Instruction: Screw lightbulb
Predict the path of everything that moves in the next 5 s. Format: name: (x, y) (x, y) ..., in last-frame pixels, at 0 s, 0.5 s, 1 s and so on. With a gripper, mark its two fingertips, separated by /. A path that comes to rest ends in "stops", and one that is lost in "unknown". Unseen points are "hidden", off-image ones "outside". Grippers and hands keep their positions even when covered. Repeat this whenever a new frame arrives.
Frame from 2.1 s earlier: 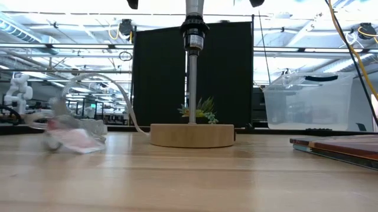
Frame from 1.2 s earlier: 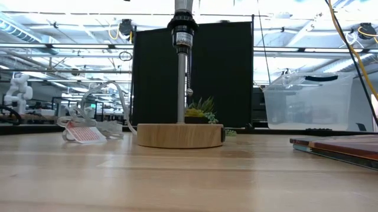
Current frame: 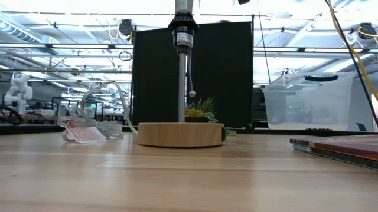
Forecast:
robot's left gripper: outside outside outside outside outside outside outside outside outside outside (163, 4)/(163, 4)

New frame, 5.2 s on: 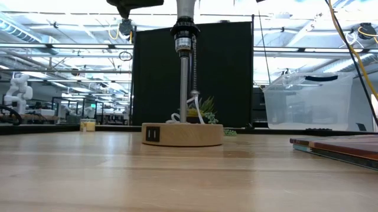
robot's left gripper: (162, 3)/(162, 3) outside outside outside outside outside outside outside (165, 15)/(165, 15) outside outside
robot's right gripper: outside outside outside outside outside (210, 1)/(210, 1) (205, 3)/outside outside outside (209, 16)/(209, 15) (216, 47)/(216, 47)

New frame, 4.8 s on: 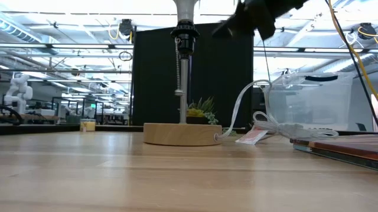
robot's left gripper: outside outside (135, 11)/(134, 11) (161, 54)/(163, 49) (181, 72)/(182, 65) (193, 82)/(194, 79) stops
robot's right gripper: (213, 35)/(213, 35) (221, 49)/(221, 49) (244, 30)/(244, 30) (246, 29)/(246, 29) (246, 29)/(246, 29) (244, 26)/(244, 26) (237, 1)/(237, 4) outside/(223, 4) (190, 11)/(200, 21) (178, 9)/(188, 19) (173, 9)/(180, 17)

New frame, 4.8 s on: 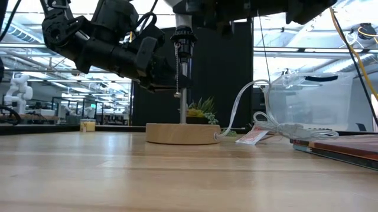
robot's right gripper: (175, 9)/(183, 18) (174, 6)/(179, 15) (179, 4)/(179, 13) outside/(183, 11) (195, 8)/(202, 19) (189, 14)/(201, 23) (184, 15)/(199, 24) (172, 7)/(186, 17) (168, 13)/(177, 20) (162, 11)/(168, 20) (167, 10)/(168, 17)

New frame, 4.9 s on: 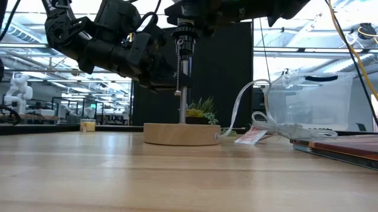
robot's left gripper: (191, 87)/(191, 86) (190, 82)/(189, 81) (190, 83)/(189, 82) (190, 84)/(189, 82) (190, 84)/(190, 82) (192, 85)/(192, 84) (192, 86)/(192, 85) (191, 86)/(192, 85) (192, 85)/(192, 85) (192, 83)/(192, 82) (189, 79)/(188, 78)
robot's right gripper: (166, 11)/(168, 18) outside/(169, 7) outside/(168, 2) outside/(175, 8) (198, 0)/(195, 14) (213, 2)/(214, 16) (193, 4)/(201, 17) outside/(186, 11) (172, 2)/(182, 12) (176, 1)/(182, 9) outside/(176, 2)

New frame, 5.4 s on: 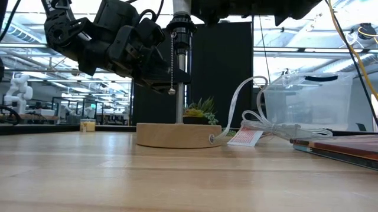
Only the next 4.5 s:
robot's right gripper: outside/(176, 3) outside outside/(197, 4) (221, 12)/(221, 26) (213, 8)/(215, 22) (205, 9)/(212, 22) (184, 6)/(195, 18) (172, 4)/(185, 15) (171, 6)/(182, 15) (165, 1)/(172, 9)

